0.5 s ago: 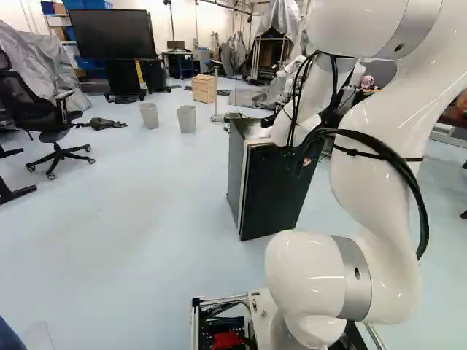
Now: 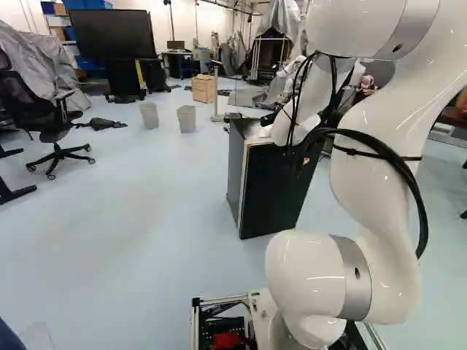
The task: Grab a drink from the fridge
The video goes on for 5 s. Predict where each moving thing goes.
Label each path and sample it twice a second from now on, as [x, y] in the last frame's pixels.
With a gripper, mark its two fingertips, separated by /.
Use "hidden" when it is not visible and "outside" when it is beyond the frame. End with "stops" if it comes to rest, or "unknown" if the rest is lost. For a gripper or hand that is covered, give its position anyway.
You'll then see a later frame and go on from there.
robot's right gripper: [263, 155]/[286, 146] [264, 156]/[287, 147] [266, 157]/[292, 150] [267, 144]/[294, 141] [272, 129]/[300, 130] [272, 125]/[299, 128] [265, 129]/[291, 131] [262, 125]/[287, 127] [266, 125]/[282, 126] [270, 123]/[279, 123] [271, 116]/[280, 117]

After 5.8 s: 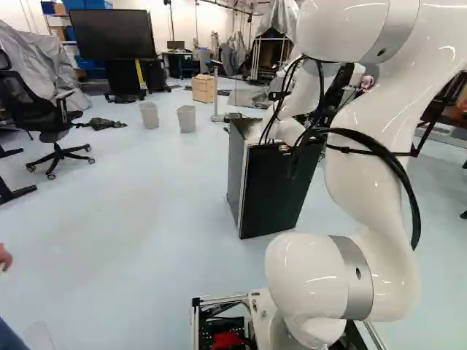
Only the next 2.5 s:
robot's right gripper: [271, 113]/[280, 114] [268, 115]/[277, 116] [263, 120]/[273, 121] [257, 131]/[267, 131] [253, 143]/[264, 143] [251, 152]/[262, 152]

